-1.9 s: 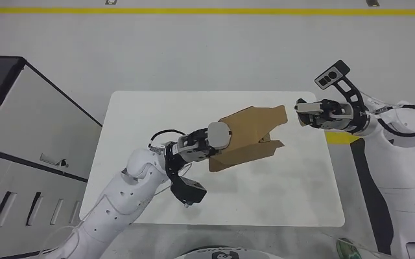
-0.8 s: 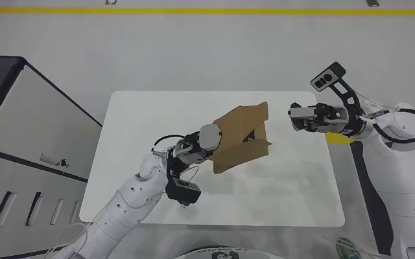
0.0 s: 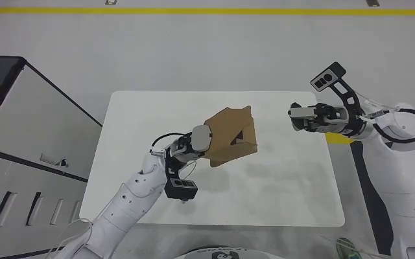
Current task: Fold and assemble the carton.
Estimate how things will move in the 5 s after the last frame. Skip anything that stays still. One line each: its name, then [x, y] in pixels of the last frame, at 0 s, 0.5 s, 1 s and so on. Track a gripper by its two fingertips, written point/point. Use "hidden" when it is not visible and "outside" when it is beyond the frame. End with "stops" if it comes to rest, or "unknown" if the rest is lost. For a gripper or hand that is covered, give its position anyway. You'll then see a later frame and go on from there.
robot's left gripper: [212, 135]/[212, 135] [216, 138]/[216, 138] [220, 140]/[220, 140] stops
robot's right gripper: [286, 116]/[285, 116] [285, 116]/[284, 116] [281, 121]/[281, 121] [276, 138]/[276, 138] [269, 154]/[269, 155] [259, 149]/[259, 149] [265, 143]/[265, 143] [265, 160]/[265, 160] [256, 150]/[256, 150] [248, 147]/[248, 147] [242, 145]/[242, 145]

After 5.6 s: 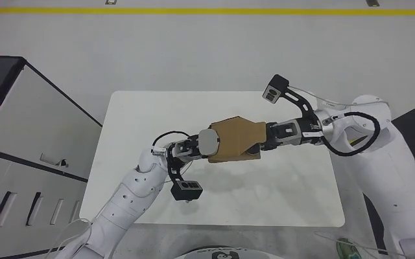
robot's right gripper: [238, 144]/[238, 144] [238, 147]/[238, 147] [239, 143]/[239, 143] [239, 145]/[239, 145] [264, 140]/[264, 140] [267, 125]/[267, 125] [253, 127]/[253, 127] [246, 131]/[246, 131] [241, 136]/[241, 136] [239, 137]/[239, 137] [239, 139]/[239, 139]

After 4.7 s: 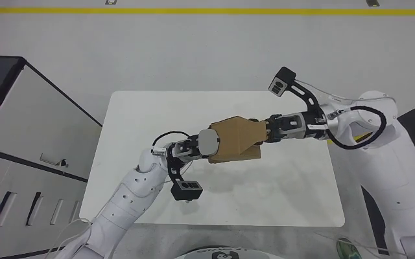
robot's right gripper: [242, 135]/[242, 135] [242, 135]/[242, 135] [267, 124]/[267, 125] [264, 116]/[264, 117] [250, 118]/[250, 118] [256, 129]/[256, 129] [255, 137]/[255, 137] [252, 139]/[252, 140] [246, 130]/[246, 130] [246, 135]/[246, 135] [246, 134]/[246, 134]

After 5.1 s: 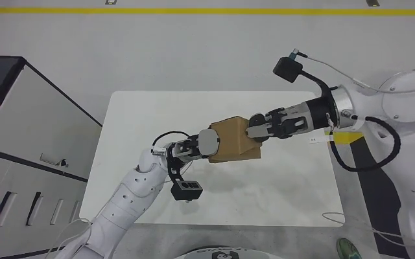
robot's right gripper: [246, 134]/[246, 133] [246, 133]/[246, 133] [248, 136]/[248, 136] [248, 133]/[248, 132] [248, 135]/[248, 135] [246, 136]/[246, 136] [243, 137]/[244, 136] [243, 136]/[243, 136] [243, 137]/[243, 136] [242, 136]/[242, 136] [252, 122]/[253, 122]

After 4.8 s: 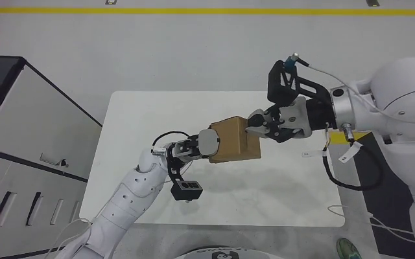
brown cardboard carton: [233, 139] [233, 139] [236, 146] [239, 153] [237, 155] [233, 150] [228, 141] [223, 131] [219, 127] [217, 130] [213, 137]
robot's left gripper: [220, 140]/[220, 140] [220, 140]/[220, 140] [220, 140]/[220, 140] [241, 156]/[241, 156] [248, 165]/[248, 165] [241, 165]/[241, 164] [241, 162]/[240, 162] [232, 146]/[232, 146] [227, 144]/[226, 144] [223, 146]/[223, 145] [219, 151]/[219, 151]
robot's right gripper: [246, 130]/[246, 129] [266, 116]/[266, 113] [282, 123]/[275, 91] [303, 106]/[287, 100] [302, 106]/[287, 104] [305, 102]/[289, 108] [307, 100]/[289, 111] [306, 101]/[289, 117] [311, 104]/[292, 122] stops

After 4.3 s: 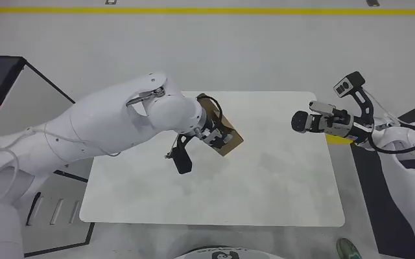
brown cardboard carton: [218, 128] [215, 135] [211, 142] [212, 147] [214, 150] [213, 145] [211, 145] [211, 146] [211, 146] [212, 147] [213, 149]
robot's left gripper: [227, 144]/[226, 144] [219, 148]/[218, 148] [219, 151]/[219, 151] [224, 153]/[224, 153] [227, 156]/[227, 156] [225, 149]/[224, 148] [224, 149]/[224, 149] [224, 149]/[224, 149] [224, 149]/[224, 149] [224, 150]/[223, 150] [240, 151]/[207, 149]

